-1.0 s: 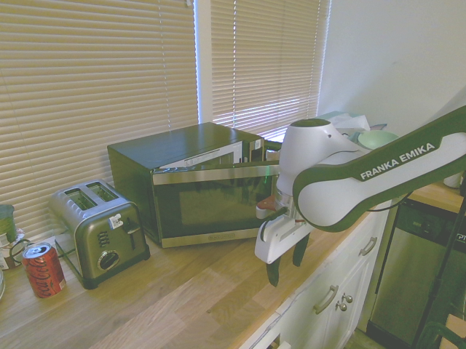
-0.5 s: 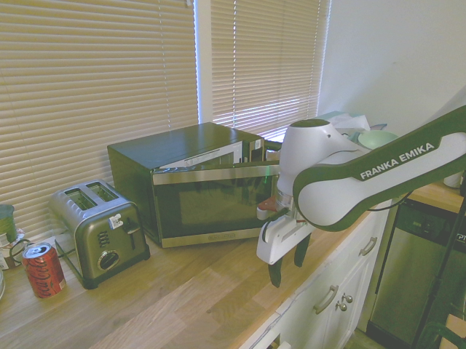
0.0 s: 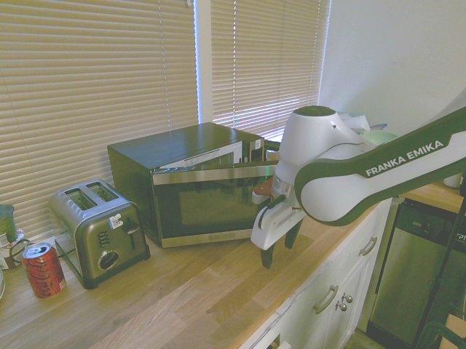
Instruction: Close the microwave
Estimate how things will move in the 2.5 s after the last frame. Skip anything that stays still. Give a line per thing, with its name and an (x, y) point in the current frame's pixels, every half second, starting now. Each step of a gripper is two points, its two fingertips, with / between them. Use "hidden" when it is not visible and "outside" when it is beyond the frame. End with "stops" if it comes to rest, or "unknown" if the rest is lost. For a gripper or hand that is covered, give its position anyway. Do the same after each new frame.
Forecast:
black and silver microwave door: (218, 204) (218, 204) (216, 202) (210, 197) (201, 191) (198, 190)
robot gripper: (267, 268)/(288, 248) (243, 212)/(267, 196) (228, 196)/(253, 183) (216, 181)/(242, 170) (208, 175)/(233, 165) (208, 179)/(233, 169)

